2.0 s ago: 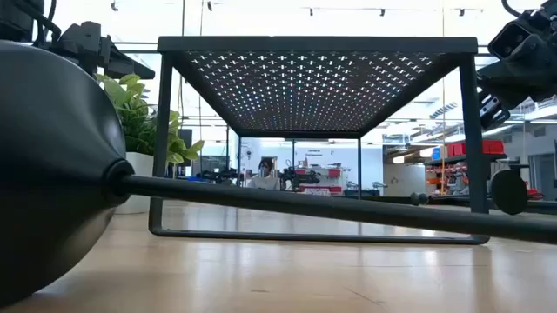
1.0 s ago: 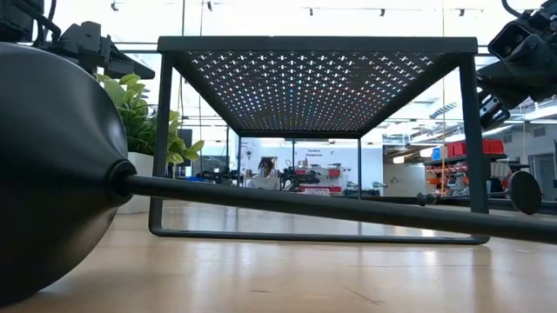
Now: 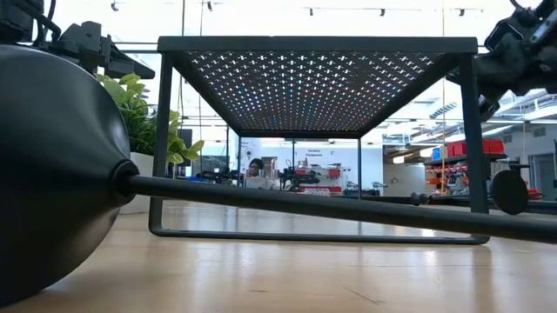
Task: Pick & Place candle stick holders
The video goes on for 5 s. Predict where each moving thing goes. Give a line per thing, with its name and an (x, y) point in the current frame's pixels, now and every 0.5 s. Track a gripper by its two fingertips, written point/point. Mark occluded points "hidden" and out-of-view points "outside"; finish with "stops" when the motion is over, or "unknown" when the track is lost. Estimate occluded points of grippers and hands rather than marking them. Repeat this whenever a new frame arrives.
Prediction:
black candlestick holder: (481, 195) (479, 195) (485, 195) (491, 195) (488, 195) (476, 184) (426, 132) (376, 80) (330, 51) (305, 57) (301, 54)
robot's right gripper: (441, 55)/(439, 58) (432, 30)/(432, 33) (449, 89)/(451, 90) (438, 150)/(450, 150) (455, 185)/(471, 179) (445, 198)/(453, 195) (410, 162)/(410, 162) (337, 30)/(337, 30) outside (285, 18)/(285, 18) (283, 7)/(283, 7)

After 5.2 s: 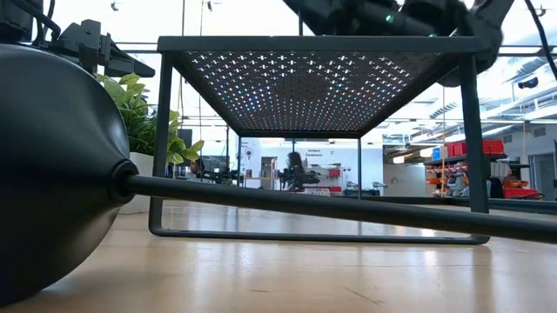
black candlestick holder: (301, 50) (303, 46) (305, 41) (307, 37) (312, 37) (326, 38) (347, 42) (365, 43) (378, 42) (350, 12) (313, 18)
robot's left gripper: (147, 100)/(155, 74) (147, 100)/(155, 74) (147, 100)/(155, 74) (147, 100)/(155, 74) (147, 100)/(155, 74) (147, 100)/(155, 74) (152, 84)/(151, 52) (142, 53)/(137, 20) (141, 57)/(136, 24) stops

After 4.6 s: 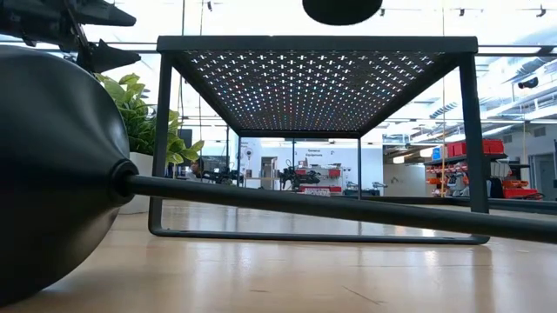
black candlestick holder: (342, 7) (305, 21) (306, 29) (307, 37) stops
robot's left gripper: (141, 58)/(136, 25) (141, 59)/(136, 26) (140, 62)/(134, 30) (140, 64)/(134, 31) (140, 64)/(134, 31) (140, 64)/(134, 31) (140, 64)/(134, 31) (140, 64)/(134, 31) (140, 64)/(134, 31) (137, 64)/(120, 23) (124, 83)/(106, 38)

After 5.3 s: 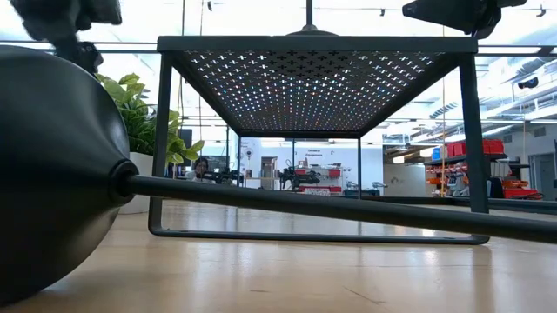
robot's left gripper: (97, 95)/(77, 70) (57, 113)/(5, 99) (29, 133)/outside (12, 171)/outside (23, 185)/outside (23, 186)/outside (13, 197)/outside outside outside outside outside

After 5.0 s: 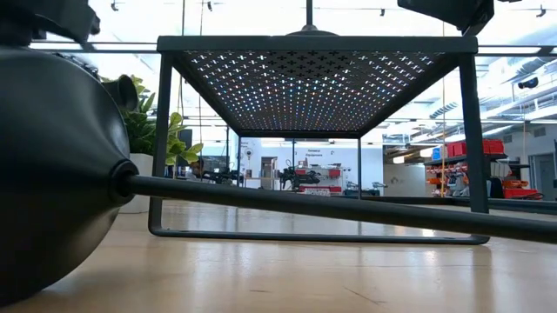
black candlestick holder: (109, 94) (113, 3) hidden hidden hidden (155, 11) (145, 18) (155, 9) (185, 16) (216, 28) (220, 33)
robot's left gripper: outside (43, 28)/(41, 27) outside outside outside outside outside outside outside outside outside

